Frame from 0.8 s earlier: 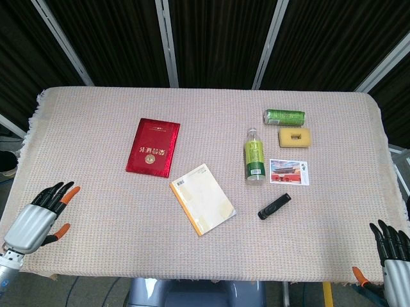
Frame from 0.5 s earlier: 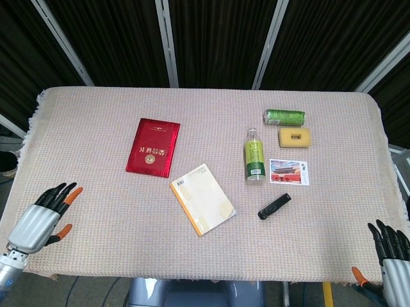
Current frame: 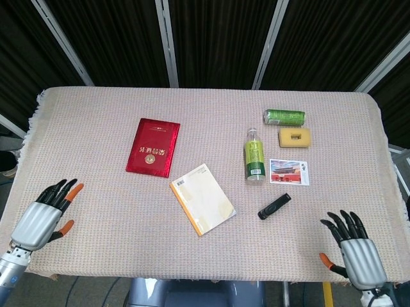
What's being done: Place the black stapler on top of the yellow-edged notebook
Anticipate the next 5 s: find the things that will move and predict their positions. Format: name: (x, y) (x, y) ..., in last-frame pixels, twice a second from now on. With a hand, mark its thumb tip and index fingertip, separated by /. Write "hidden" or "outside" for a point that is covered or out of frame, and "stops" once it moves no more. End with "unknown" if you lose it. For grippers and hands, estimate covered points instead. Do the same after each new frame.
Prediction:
black stapler: (274, 207) (274, 207) (274, 207) (274, 207) (274, 207) (276, 206) (279, 206) (279, 206) (254, 209) (224, 209) (207, 208)
left robot hand: (73, 221)/(83, 184) (75, 217)/(85, 181) (76, 213)/(86, 178) (76, 213)/(87, 178) (77, 215)/(88, 180) stops
right robot hand: (320, 254)/(321, 221) (295, 237)/(292, 209) (273, 224)/(268, 200) (267, 222)/(261, 200) (266, 220)/(262, 203) (266, 218)/(264, 206) (267, 218)/(266, 207) (266, 217)/(265, 206) (241, 219)/(236, 207) (211, 220)/(205, 208) (194, 218)/(187, 207)

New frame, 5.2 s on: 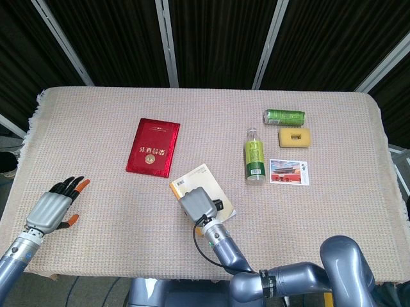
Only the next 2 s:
left robot hand: (78, 215)/(89, 180) (79, 216)/(91, 181) (78, 216)/(90, 180) (74, 214)/(84, 178) (70, 212)/(77, 175)
right robot hand: (191, 217)/(184, 206) (194, 217)/(188, 205) (192, 214)/(181, 189) (221, 216)/(210, 184) (313, 232)/(320, 191)

